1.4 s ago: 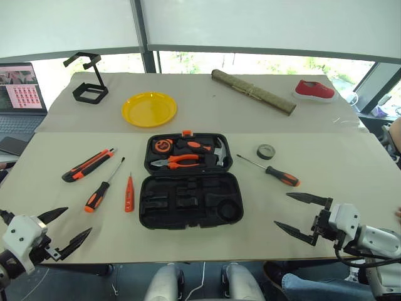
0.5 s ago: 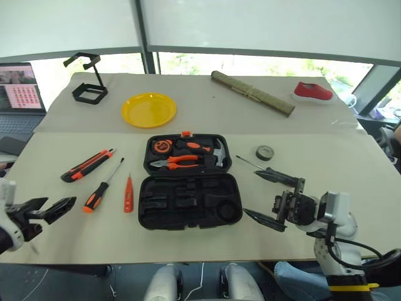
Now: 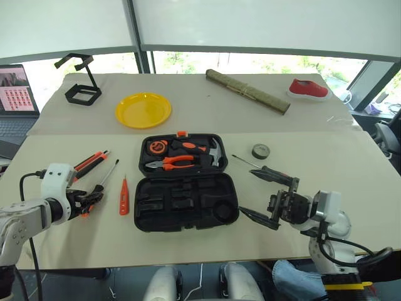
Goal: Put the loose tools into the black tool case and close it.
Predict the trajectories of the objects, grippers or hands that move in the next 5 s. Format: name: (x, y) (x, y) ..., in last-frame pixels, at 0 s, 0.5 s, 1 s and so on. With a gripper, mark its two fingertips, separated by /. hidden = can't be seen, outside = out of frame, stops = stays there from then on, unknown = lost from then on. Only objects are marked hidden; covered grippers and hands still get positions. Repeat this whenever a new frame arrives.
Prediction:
black and orange screwdriver: (96, 193) (131, 188) (165, 184) (177, 184) (182, 179) (183, 178) (182, 179) stops
black tool case: (189, 183) (189, 183) (189, 183) (189, 183) (195, 180) stops
left gripper: (95, 192)/(103, 194) (127, 187)/(132, 191) (159, 181)/(161, 187) (170, 181)/(171, 187) (178, 174)/(179, 184) (182, 170)/(182, 177) (183, 173)/(183, 177) (184, 176)/(184, 180) (165, 183)/(168, 193) (120, 195)/(130, 221) (131, 184)/(143, 214)
right gripper: (249, 171)/(238, 207) (258, 173)/(246, 207) (267, 175)/(254, 206) (270, 178)/(257, 209) (266, 183)/(255, 215) (263, 187)/(253, 219) (262, 187)/(252, 218) (262, 186)/(252, 216) (276, 189)/(263, 215) (309, 199)/(290, 218) (301, 161)/(282, 177)

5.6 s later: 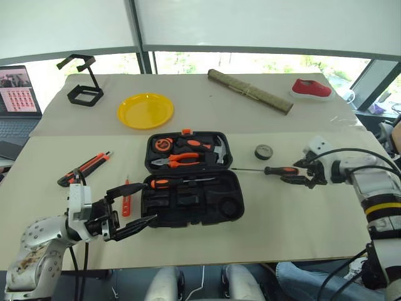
black and orange screwdriver: (273, 171) (268, 172) (281, 174) (214, 179) (212, 186) (211, 189) stops
left gripper: (148, 184)/(157, 215) (143, 186)/(155, 216) (130, 191)/(142, 219) (125, 196)/(138, 223) (124, 195)/(139, 222) (123, 194)/(139, 221) (127, 194)/(142, 220) (125, 194)/(141, 219) (79, 211)/(102, 226) (22, 233)/(53, 234) (89, 198)/(113, 197)
right gripper: (293, 164)/(280, 178) (286, 174)/(280, 183) (303, 174)/(298, 186) (234, 173)/(235, 185) (227, 173)/(229, 188) (217, 162)/(222, 185) (200, 181)/(201, 184) (195, 182)/(196, 186) (226, 176)/(221, 190) (265, 169)/(254, 195) (246, 161)/(239, 194)

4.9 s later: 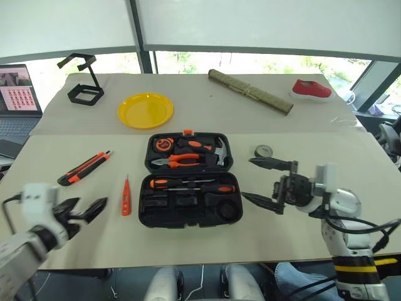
orange voltage tester pen: (128, 196) (128, 196) (122, 197) (154, 193) (169, 195) stops
left gripper: (80, 198)/(107, 198) (125, 199)/(136, 195) (119, 199)/(127, 198) (150, 192)/(150, 200) (162, 192)/(161, 200) (167, 193)/(166, 201) (175, 181)/(170, 201) (171, 191)/(170, 194) (176, 192)/(175, 195) (139, 200)/(147, 202) (44, 222)/(73, 219)
right gripper: (248, 160)/(241, 193) (237, 164)/(232, 202) (238, 168)/(235, 206) (255, 173)/(252, 208) (255, 184)/(252, 218) (254, 187)/(249, 222) (252, 182)/(247, 214) (248, 184)/(243, 217) (247, 185)/(242, 217) (245, 180)/(239, 212) (245, 168)/(236, 200)

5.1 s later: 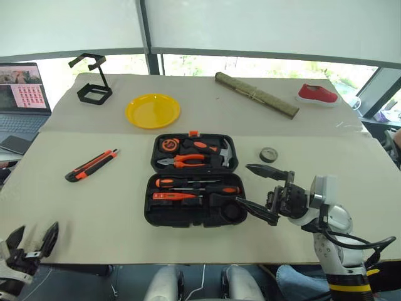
orange voltage tester pen: (172, 196) (172, 196) (172, 196) (172, 196) (172, 196) (173, 197) (176, 200) (178, 201) stops
orange and black utility knife: (88, 166) (88, 166) (84, 168) (125, 187) (165, 206) (183, 215) (187, 217) (189, 219) stops
left gripper: (24, 226)/(58, 222) (54, 154)/(80, 161) (88, 157)/(104, 162) (129, 177)/(138, 188) (169, 197)/(173, 213) (188, 205)/(189, 224) (191, 202)/(192, 224) (195, 181)/(202, 207) (187, 209)/(187, 213) (189, 212)/(189, 216) (192, 204)/(191, 209)
right gripper: (245, 166)/(236, 198) (242, 165)/(232, 197) (250, 160)/(237, 192) (257, 172)/(248, 207) (264, 185)/(259, 221) (265, 190)/(260, 227) (265, 191)/(259, 227) (265, 192)/(258, 227) (259, 186)/(252, 219) (257, 183)/(248, 215) (262, 178)/(253, 210)

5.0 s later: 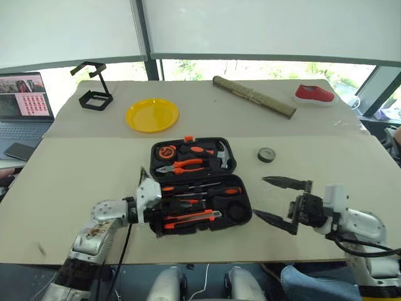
black and orange screwdriver: (216, 192) (215, 193) (215, 193) (215, 193) (215, 193) (215, 193) (215, 193) (215, 193) (214, 195) (215, 201) (216, 203)
orange and black utility knife: (189, 220) (188, 221) (188, 221) (188, 221) (188, 221) (188, 221) (188, 221) (188, 221) (185, 223) (184, 227) (184, 228)
black tape roll: (266, 152) (266, 152) (266, 152) (256, 171) (244, 195) (238, 210) (239, 212) (239, 213) (236, 216) (235, 224) (236, 226)
left gripper: (192, 204)/(191, 209) (133, 170)/(144, 193) (138, 176)/(149, 201) (140, 186)/(149, 215) (143, 196)/(148, 230) (141, 204)/(144, 241) (130, 195)/(138, 226) (130, 180)/(133, 188) (147, 181)/(149, 183) (145, 187)/(147, 190) (144, 176)/(146, 179)
right gripper: (262, 178)/(253, 210) (320, 189)/(298, 205) (278, 141)/(265, 162) (261, 167)/(253, 184) (248, 194)/(243, 207) (240, 212)/(238, 223) (234, 209)/(238, 232) (242, 173)/(243, 180) (237, 175)/(237, 178) (244, 180)/(243, 184) (242, 162)/(233, 173)

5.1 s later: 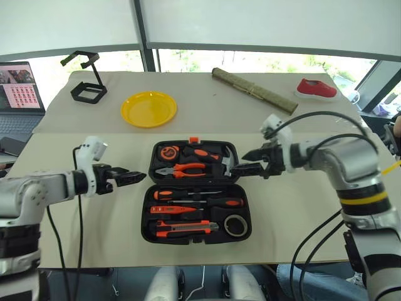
black and orange screwdriver: (179, 194) (178, 191) (177, 186) (171, 178) hidden hidden hidden hidden hidden hidden hidden
black and orange screwdriver: (216, 203) (215, 198) (213, 191) (207, 183) hidden hidden hidden hidden hidden hidden hidden
orange voltage tester pen: (173, 210) (173, 206) (172, 201) (166, 193) hidden hidden hidden hidden hidden hidden hidden
orange and black utility knife: (184, 228) (184, 224) (184, 218) (177, 209) hidden hidden hidden hidden hidden hidden hidden
black tape roll: (236, 226) (235, 219) (234, 211) (226, 203) hidden hidden hidden hidden hidden hidden hidden
black tool case: (195, 194) (194, 187) (192, 177) (185, 166) (189, 181) (193, 195) (191, 200) (189, 198) stops
left gripper: (145, 173)/(147, 176) (147, 167)/(148, 171) (144, 161)/(145, 165) (137, 153)/(138, 157) (141, 161)/(142, 165) (144, 170)/(146, 172) (143, 178)/(143, 181) (133, 177)/(134, 179) (144, 176)/(145, 179) (183, 183)/(183, 186) (185, 183)/(185, 186)
right gripper: (241, 157)/(230, 171) (240, 157)/(230, 165) (235, 151)/(231, 157) (231, 147)/(231, 151) (241, 179)/(241, 182) (251, 211)/(251, 213) (246, 211)/(246, 214) (243, 192)/(243, 195) (247, 197)/(247, 199) (233, 228)/(233, 231) (212, 229)/(212, 232)

